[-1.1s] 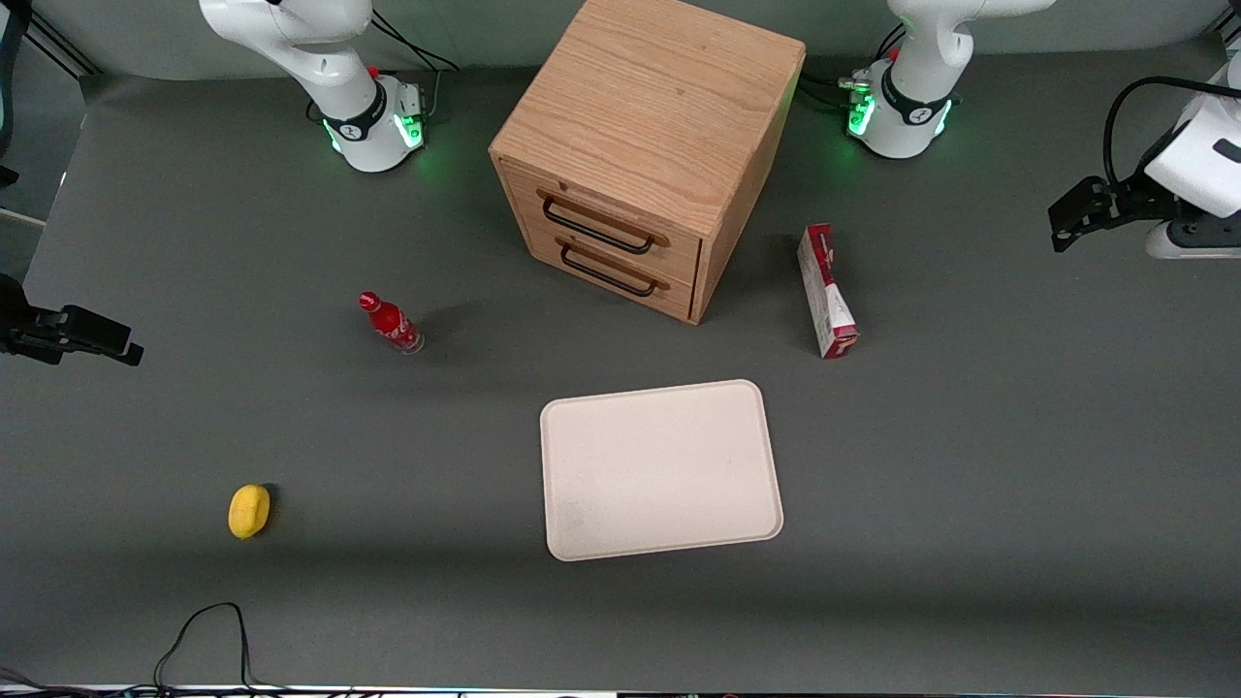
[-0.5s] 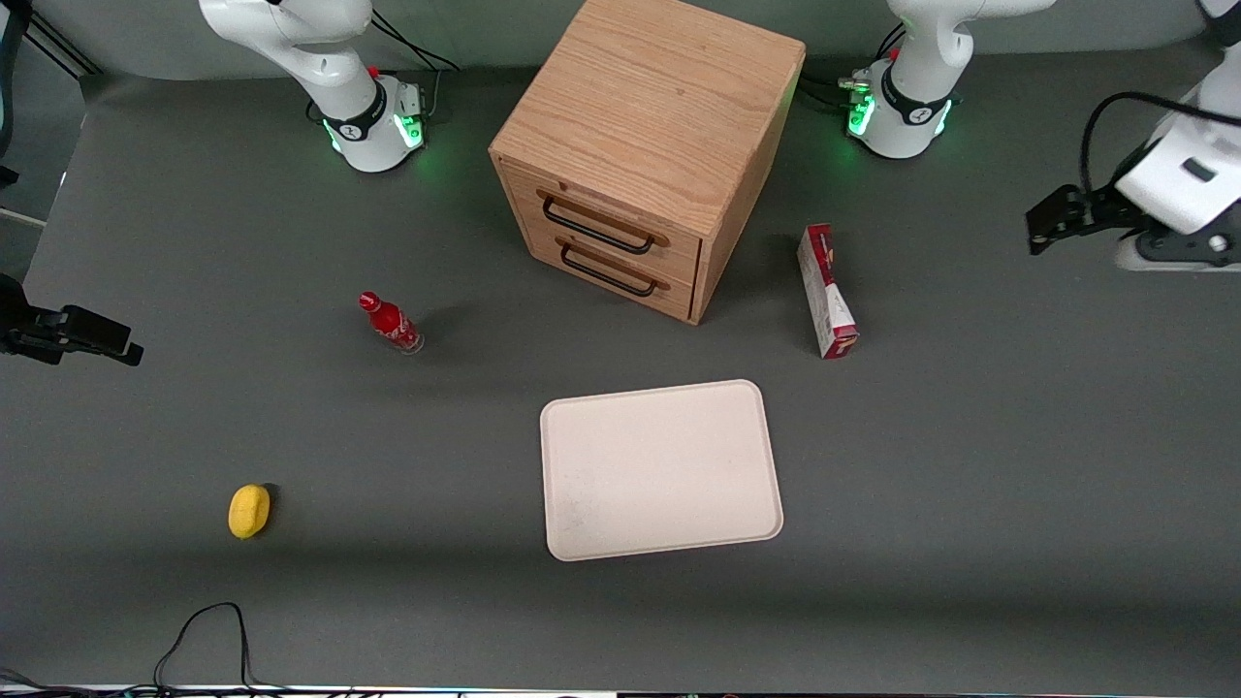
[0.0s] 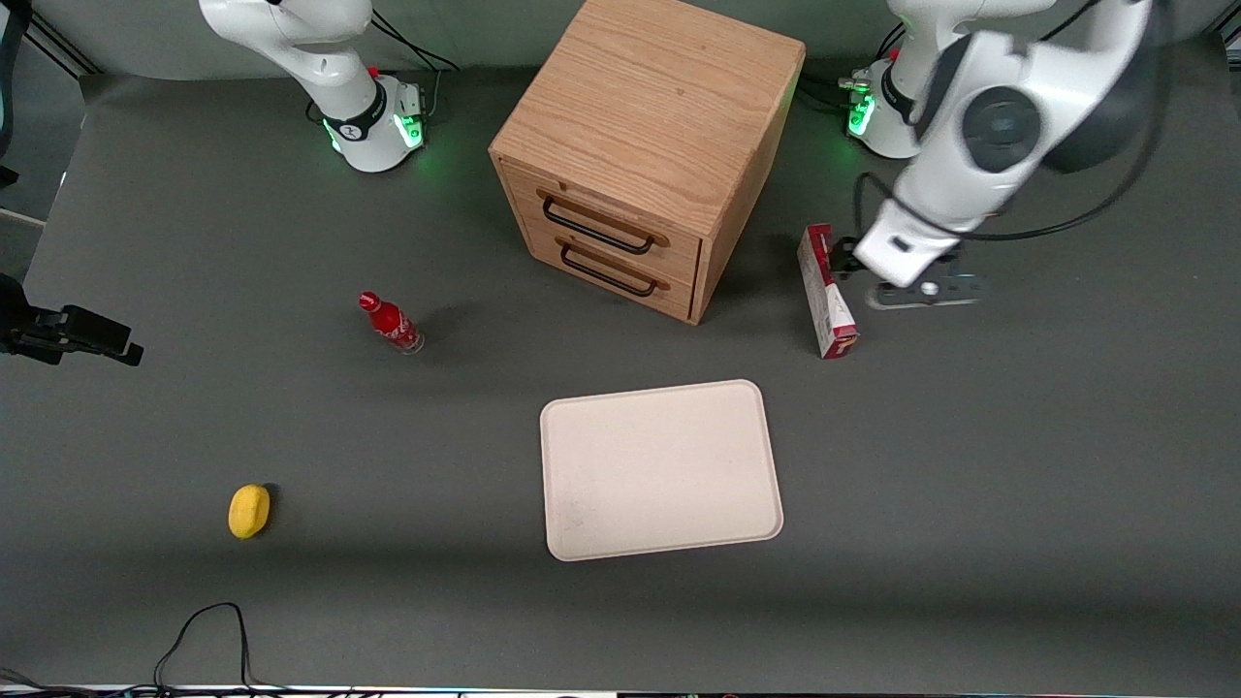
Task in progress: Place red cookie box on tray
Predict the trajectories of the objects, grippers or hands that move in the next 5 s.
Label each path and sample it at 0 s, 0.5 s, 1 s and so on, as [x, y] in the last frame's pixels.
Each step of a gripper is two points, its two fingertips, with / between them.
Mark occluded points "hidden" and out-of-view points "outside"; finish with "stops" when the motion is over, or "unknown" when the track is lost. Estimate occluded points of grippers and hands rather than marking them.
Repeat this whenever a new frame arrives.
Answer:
red cookie box: [828, 291] [828, 291] [827, 291] [831, 293] [857, 314] [898, 357] [885, 382] [824, 425] [764, 468] [748, 472] [745, 465]
right gripper: [828, 268]/[847, 269] [809, 275]/[844, 274] [803, 281]/[839, 278] [819, 285]/[840, 281] [841, 300]/[864, 296] [873, 331]/[902, 327] [861, 358]/[895, 352] [806, 406]/[835, 401] [751, 455]/[775, 451] [731, 462]/[765, 458] [721, 458]/[769, 453]

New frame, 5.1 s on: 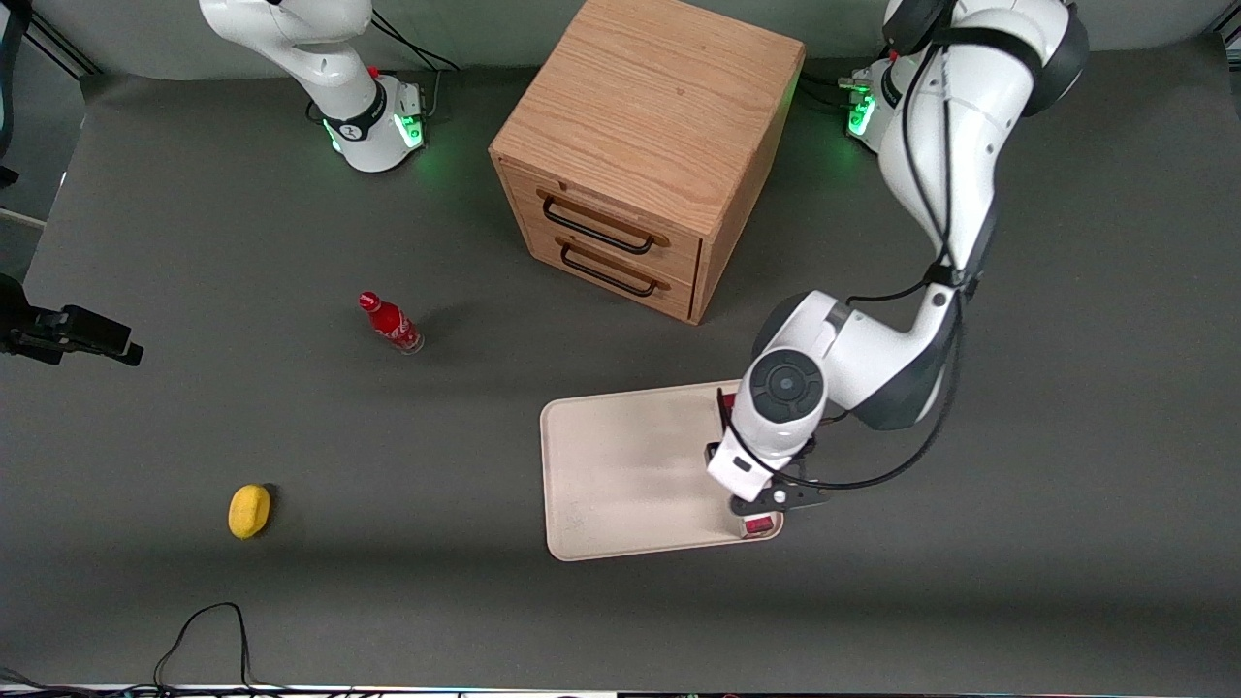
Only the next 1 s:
right gripper: [719, 458]/[770, 452] [853, 381]/[884, 383] [987, 305]/[997, 315]

